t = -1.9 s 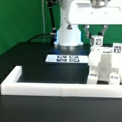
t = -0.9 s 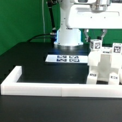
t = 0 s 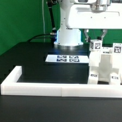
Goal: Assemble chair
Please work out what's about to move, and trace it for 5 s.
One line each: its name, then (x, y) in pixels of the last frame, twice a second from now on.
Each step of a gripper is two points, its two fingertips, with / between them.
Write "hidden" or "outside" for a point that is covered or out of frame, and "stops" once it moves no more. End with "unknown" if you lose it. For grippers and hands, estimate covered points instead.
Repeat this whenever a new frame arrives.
white cube chair nut: (96, 45) (96, 45) (95, 45) (94, 45) (93, 45) stops
white chair assembly: (106, 64) (105, 64) (104, 64) (103, 64) (102, 64) stops
gripper: (90, 42)/(98, 42) (90, 42)/(98, 42) (90, 42)/(99, 42) (92, 42)/(100, 43) (92, 41)/(101, 43) (85, 41)/(104, 42) (84, 42)/(102, 41) (83, 43)/(98, 42) (85, 45)/(99, 43) (89, 44)/(95, 43) (89, 44)/(95, 44)

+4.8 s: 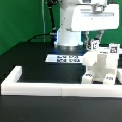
white cube chair nut: (92, 45) (93, 45) (93, 46) (93, 46) (93, 46) (94, 46) (95, 46) (96, 46) (96, 46) stops
white chair assembly: (101, 64) (102, 64) (102, 64) (102, 64) (103, 64) (104, 64) (105, 64) stops
gripper: (89, 44)/(95, 43) (88, 44)/(96, 44) (88, 44)/(97, 44) (89, 44)/(97, 44) (90, 43)/(97, 44) (92, 43)/(97, 45) (95, 43)/(98, 45) (96, 43)/(98, 45) (93, 42)/(103, 45) (90, 43)/(106, 45) (89, 45)/(108, 45)

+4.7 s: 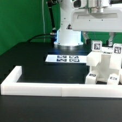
gripper: (90, 44)/(107, 46) (88, 45)/(107, 45) (87, 46)/(106, 45) (92, 46)/(101, 45) (92, 45)/(101, 46) (93, 45)/(101, 46) (94, 45)/(101, 46) (95, 45)/(101, 46) (96, 45)/(102, 46) (91, 45)/(107, 46) (89, 45)/(108, 46)

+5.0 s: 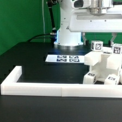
gripper: (89, 45)/(108, 46) (87, 46)/(105, 45) (92, 46)/(100, 46) (92, 46)/(100, 46) (92, 45)/(101, 46) (94, 45)/(101, 46) (95, 45)/(100, 46) (96, 45)/(100, 47) (94, 45)/(105, 47) (91, 45)/(109, 47) (89, 46)/(108, 46)

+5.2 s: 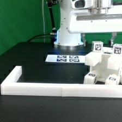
gripper: (88, 46)/(107, 46) (92, 46)/(100, 46) (92, 46)/(101, 46) (92, 46)/(101, 46) (94, 45)/(101, 46) (95, 45)/(101, 46) (96, 45)/(100, 47) (98, 45)/(100, 47) (95, 45)/(105, 48) (93, 46)/(109, 47) (89, 46)/(108, 47)

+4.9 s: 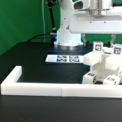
gripper: (89, 46)/(108, 47) (87, 47)/(106, 46) (92, 47)/(101, 47) (93, 46)/(101, 47) (94, 46)/(101, 47) (95, 46)/(101, 47) (97, 46)/(101, 47) (100, 46)/(101, 47) (98, 45)/(104, 48) (95, 45)/(108, 47) (92, 46)/(110, 47)

